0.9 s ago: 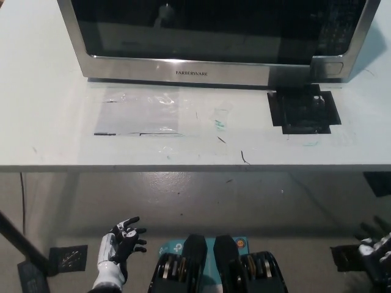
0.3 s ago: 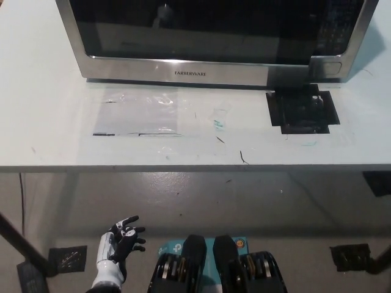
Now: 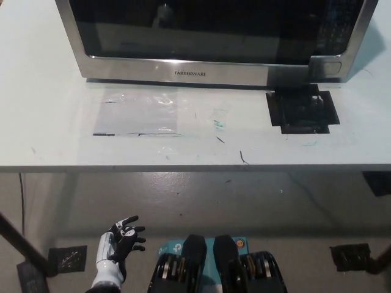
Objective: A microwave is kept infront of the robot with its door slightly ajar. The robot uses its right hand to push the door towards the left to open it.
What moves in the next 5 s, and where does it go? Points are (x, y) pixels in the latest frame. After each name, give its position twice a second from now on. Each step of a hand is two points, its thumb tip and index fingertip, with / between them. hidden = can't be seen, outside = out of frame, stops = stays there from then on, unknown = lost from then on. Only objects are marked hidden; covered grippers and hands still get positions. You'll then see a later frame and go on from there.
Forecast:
microwave door with dark glass: (191, 35) (191, 35) (191, 35) (191, 35) (191, 35) (179, 35) (170, 42) (169, 58) (154, 81) (97, 113) (38, 119)
left robot hand: (128, 229)/(137, 217) (128, 228)/(137, 217) (129, 228)/(139, 216) (132, 228)/(141, 217) (135, 227)/(145, 217) (136, 227)/(146, 217) (136, 227)/(145, 217) (136, 227)/(146, 218) stops
right robot hand: outside outside (357, 2)/(374, 0) (340, 26)/(362, 0) (334, 29)/(355, 6) (310, 33)/(331, 11) (304, 55)/(331, 34) (291, 106)/(320, 79) (257, 163)/(276, 130) (222, 205)/(225, 169) (265, 215)/(271, 179)

